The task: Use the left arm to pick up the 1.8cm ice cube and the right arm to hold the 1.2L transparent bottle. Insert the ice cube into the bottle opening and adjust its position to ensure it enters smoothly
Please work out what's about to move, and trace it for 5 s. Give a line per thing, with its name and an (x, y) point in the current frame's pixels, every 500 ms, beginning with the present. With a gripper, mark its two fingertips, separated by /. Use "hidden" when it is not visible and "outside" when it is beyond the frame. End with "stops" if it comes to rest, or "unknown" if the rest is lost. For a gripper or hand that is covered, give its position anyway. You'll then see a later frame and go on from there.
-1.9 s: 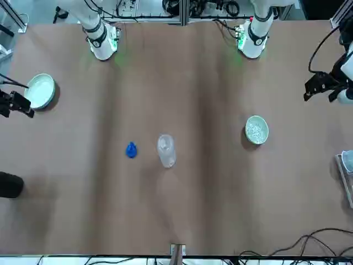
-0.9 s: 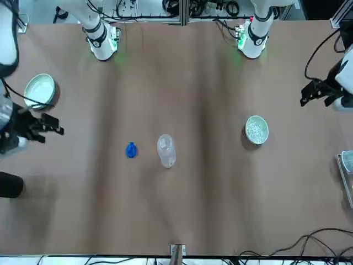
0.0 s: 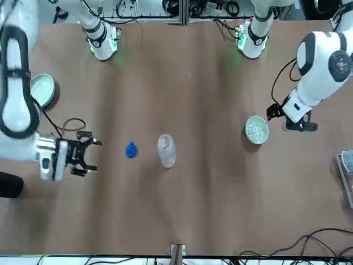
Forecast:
small ice cube: (253, 131) (253, 131) (253, 131) (253, 131) (253, 131) (253, 131) (253, 131) (253, 131) (254, 130) (255, 128) (262, 128)
left gripper: (102, 144)/(97, 169) (126, 147)/(126, 173) (146, 144)/(146, 167) (156, 141)/(156, 164) (160, 140)/(161, 164) (160, 141)/(162, 165) (162, 140)/(164, 164) stops
right gripper: (269, 120)/(268, 114) (260, 123)/(259, 117) (254, 126)/(253, 121) (252, 129)/(251, 124) (250, 131)/(249, 127) (249, 132)/(249, 127) (250, 133)/(250, 128) (251, 133)/(251, 128) (253, 133)/(252, 128) (255, 131)/(254, 126) (262, 130)/(261, 125)

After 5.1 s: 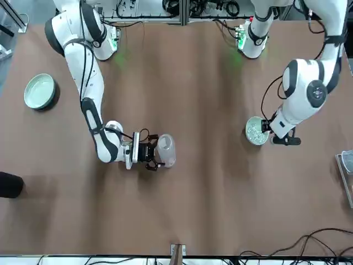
small ice cube: (263, 128) (255, 129) (230, 128) (192, 132) hidden hidden hidden hidden hidden hidden hidden
right gripper: (263, 130)/(262, 125) (255, 131)/(253, 127) (230, 131)/(228, 126) (192, 134)/(190, 129) (168, 137)/(166, 133) (163, 138)/(160, 134) (161, 138)/(159, 134) (159, 139)/(157, 134) (160, 140)/(158, 136) (160, 141)/(158, 135) (163, 141)/(160, 135)

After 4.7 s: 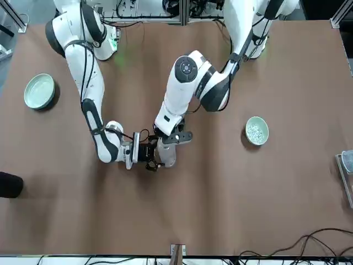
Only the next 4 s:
left gripper: (163, 141)/(165, 164) (162, 142)/(164, 165) (162, 142)/(164, 165) (157, 147)/(158, 169) (148, 149)/(146, 171) (130, 146)/(130, 171) (110, 143)/(107, 168) (78, 132)/(66, 150) (47, 121)/(26, 131)
right gripper: (161, 141)/(158, 135) (164, 141)/(162, 135) (168, 140)/(165, 135) (198, 131)/(196, 125) (237, 115)/(235, 108) (266, 101)/(266, 94) (283, 96)/(284, 89) (285, 99)/(286, 92) (287, 102)/(288, 95)

